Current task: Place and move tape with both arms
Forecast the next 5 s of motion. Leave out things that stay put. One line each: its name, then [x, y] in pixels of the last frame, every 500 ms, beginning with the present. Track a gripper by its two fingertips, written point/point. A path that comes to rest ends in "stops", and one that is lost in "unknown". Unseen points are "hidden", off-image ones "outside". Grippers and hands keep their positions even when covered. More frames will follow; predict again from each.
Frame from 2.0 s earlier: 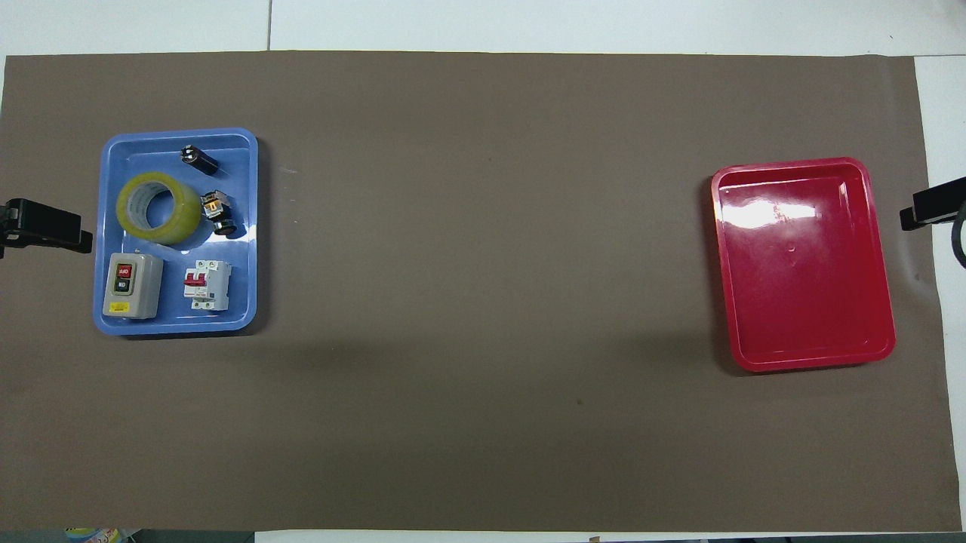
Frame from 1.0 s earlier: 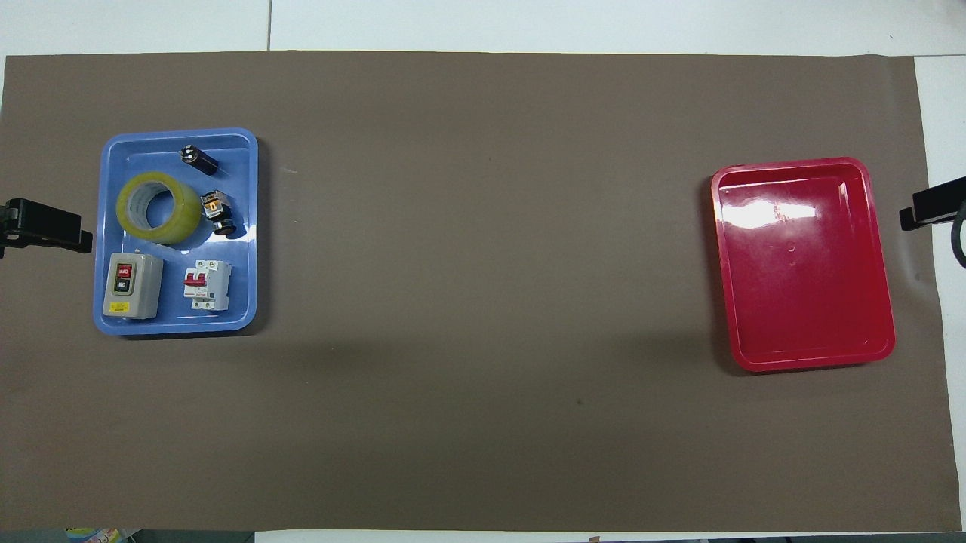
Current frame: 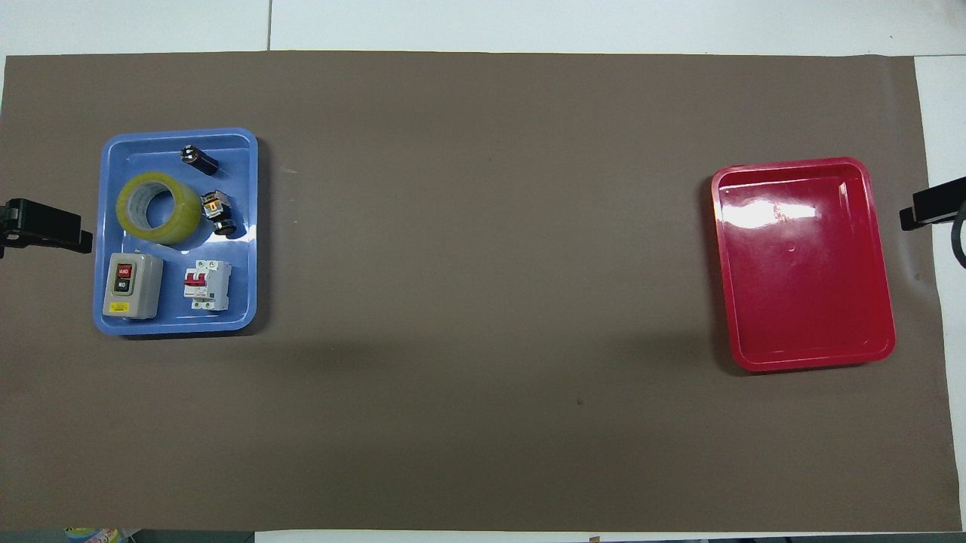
yellow tape roll: [159, 208] [159, 208] [159, 208] [159, 208] [159, 208] [159, 208] [159, 208] [159, 208] [157, 202] [174, 192] [281, 192]
robot's left gripper: [76, 241]/outside [65, 245]/outside [69, 225]/outside [103, 185]/[35, 189] [116, 186]/[56, 190] [140, 187]/[85, 192] [152, 194]/[99, 201] [161, 205]/[111, 212] [144, 209]/[133, 211] [104, 195]/[91, 198] [243, 197]/[230, 200]

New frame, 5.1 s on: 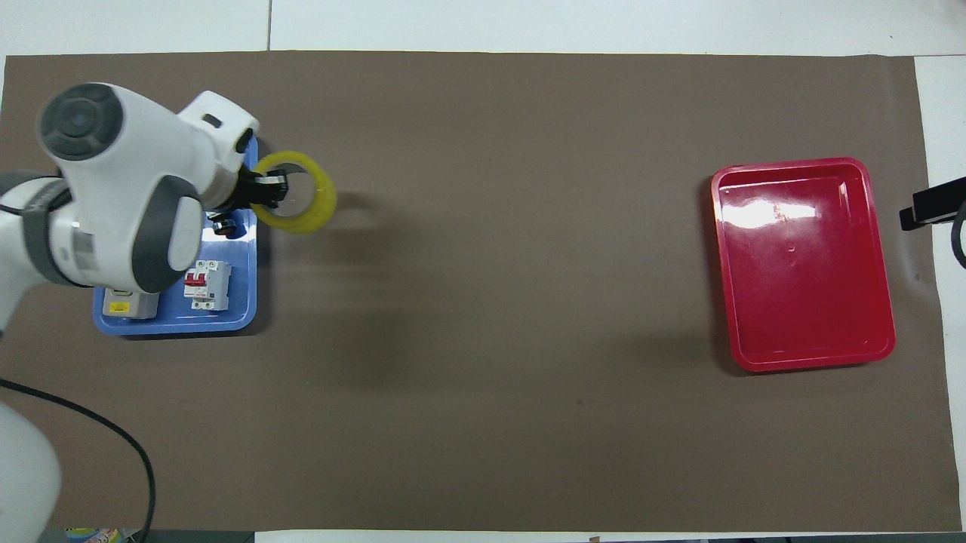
yellow tape roll: [293, 192] [422, 236] [482, 270] [484, 271] [485, 271] [485, 271] [485, 271] [485, 271] [486, 271] [518, 264] [668, 229]
robot's left gripper: [267, 197]/[254, 200] [400, 239]/[388, 242] [457, 269]/[446, 271] [465, 269]/[448, 272] [420, 236]/[360, 250] [249, 209]/[182, 220] [104, 217]/[26, 228] [85, 217]/[6, 228] [89, 217]/[10, 227] [87, 217]/[7, 227] [81, 226]/outside
robot's right gripper: outside/[910, 219] outside/[911, 219] outside/[927, 220] outside/[907, 218] [856, 205]/[781, 208] [629, 209]/[567, 210] [551, 246]/[495, 247] [541, 265]/[493, 266] [532, 270]/[507, 271] [534, 270]/[521, 270] [741, 216]/[728, 218]

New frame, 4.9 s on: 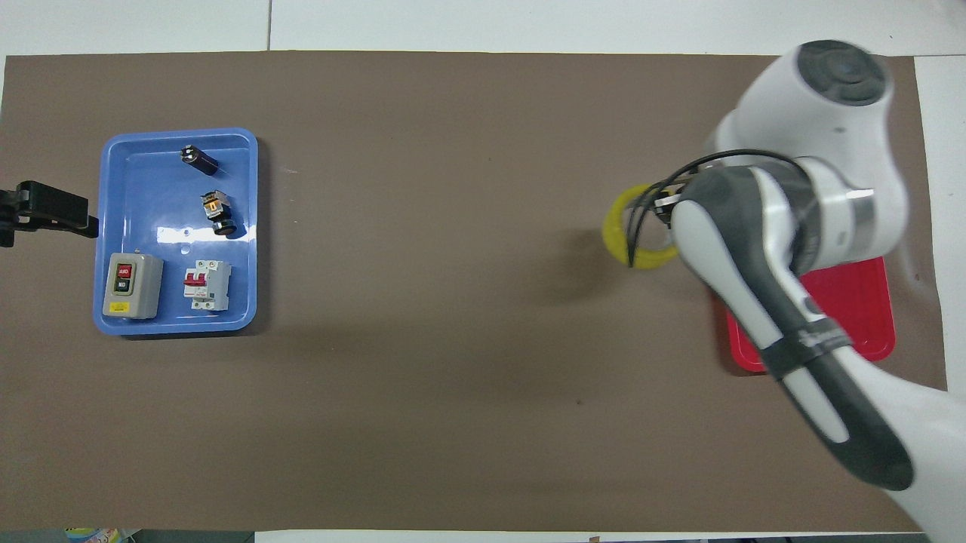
yellow tape roll: [645, 228] [778, 237] [808, 249] [796, 262] stops
robot's right gripper: [691, 219]/[678, 221] [837, 224]/[824, 227] [851, 240]/[839, 243] [829, 253]/[817, 256] [882, 217]/[827, 233] [914, 225]/[842, 226] outside/[907, 220] outside/[939, 220] outside/[923, 218] outside/[922, 218] outside/[896, 216]

